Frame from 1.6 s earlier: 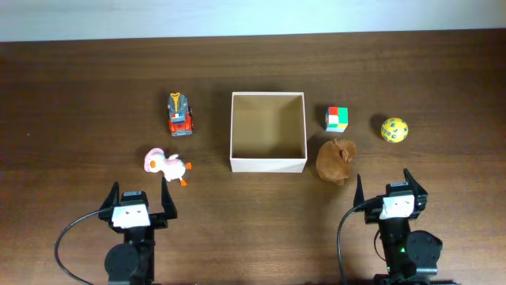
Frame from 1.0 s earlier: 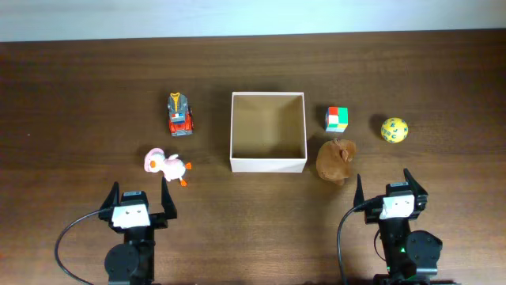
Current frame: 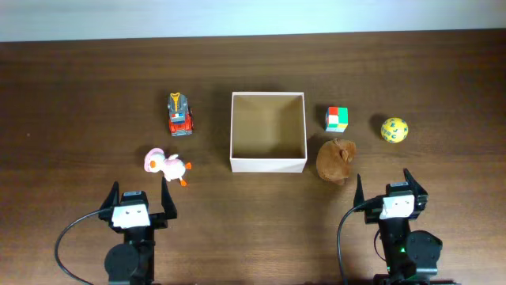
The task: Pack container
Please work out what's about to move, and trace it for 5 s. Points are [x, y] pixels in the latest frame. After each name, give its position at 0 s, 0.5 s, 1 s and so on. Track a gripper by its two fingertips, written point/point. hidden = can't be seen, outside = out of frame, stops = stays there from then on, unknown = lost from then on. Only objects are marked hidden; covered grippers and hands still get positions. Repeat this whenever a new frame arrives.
robot's right gripper: [360, 176]/[404, 170] [363, 174]/[406, 172] [393, 151]/[442, 158] [393, 102]/[441, 109] [370, 81]/[414, 82] [358, 75]/[399, 78] [372, 57]/[419, 57] [349, 78]/[391, 70] [338, 83]/[376, 78] [331, 97]/[364, 97] [328, 110]/[361, 112]

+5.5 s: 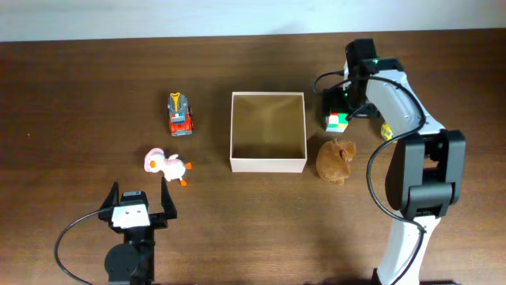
multicolored puzzle cube: [337, 119] [337, 119] [337, 119] [337, 119] [337, 119] [337, 119] [338, 119] [339, 117] [342, 104] [342, 84] [333, 79]
robot's right gripper: [325, 112]/[359, 114] [317, 120]/[350, 120] [320, 124]/[352, 123] [320, 125]/[349, 124] [322, 122]/[348, 122] [324, 122]/[347, 122] [328, 118]/[346, 118] [328, 119]/[346, 119] [330, 105]/[348, 105] [332, 77]/[351, 78] [311, 75]/[331, 76]

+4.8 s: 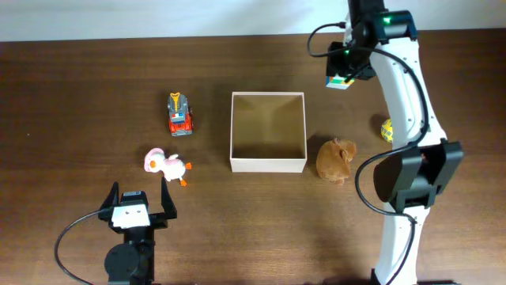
multicolored puzzle cube: [340, 75] [321, 86] [303, 96] [293, 104] [291, 108] [291, 107] [291, 107] [291, 108] [289, 115] [287, 117] [284, 119]
robot's right gripper: [326, 71]/[346, 73] [292, 83]/[312, 83] [287, 93]/[306, 92] [280, 102]/[298, 100] [278, 105]/[297, 103] [278, 104]/[296, 103] [279, 104]/[297, 102] [279, 104]/[297, 102] [278, 108]/[299, 107] [276, 104]/[297, 103] [264, 111]/[276, 109]

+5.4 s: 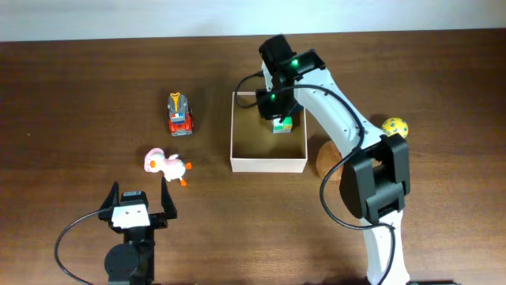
multicolored puzzle cube: [282, 121] [282, 121] [282, 121] [282, 121] [285, 122] [288, 121] [291, 119] stops
robot's right gripper: [266, 116]/[272, 115] [263, 119]/[268, 118] [264, 120]/[269, 119] [265, 119]/[270, 118] [265, 120]/[270, 119] [267, 125]/[271, 124] [273, 123]/[278, 122] [263, 105]/[280, 101] [303, 85]/[327, 83] [352, 66]/[387, 70] [371, 105]/[414, 111]

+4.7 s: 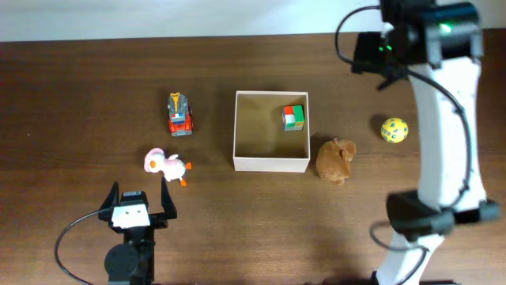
brown plush animal: [336, 161] [336, 161] [336, 161] [335, 161] [341, 152] [358, 127] [317, 96] [303, 90] [296, 98] [289, 122] [290, 132]
robot's right gripper: [364, 64]/[403, 69] [361, 125]/[404, 130] [336, 146]/[374, 155] [325, 152]/[360, 161] [328, 159]/[350, 165] [350, 119]/[366, 122] [309, 95]/[322, 88] [298, 99]/[309, 89] [292, 96]/[301, 96] [281, 120]/[291, 119] [284, 132]/[294, 131]

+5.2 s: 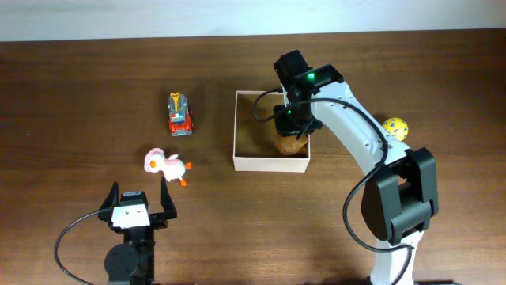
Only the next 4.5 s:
robot's right gripper: [284, 132]/[294, 131] [284, 134]/[296, 133] [281, 137]/[301, 135] [277, 138]/[304, 135] [273, 125]/[300, 121] [318, 72]/[358, 76] [364, 75]/[405, 86] [371, 75]/[411, 86] stops

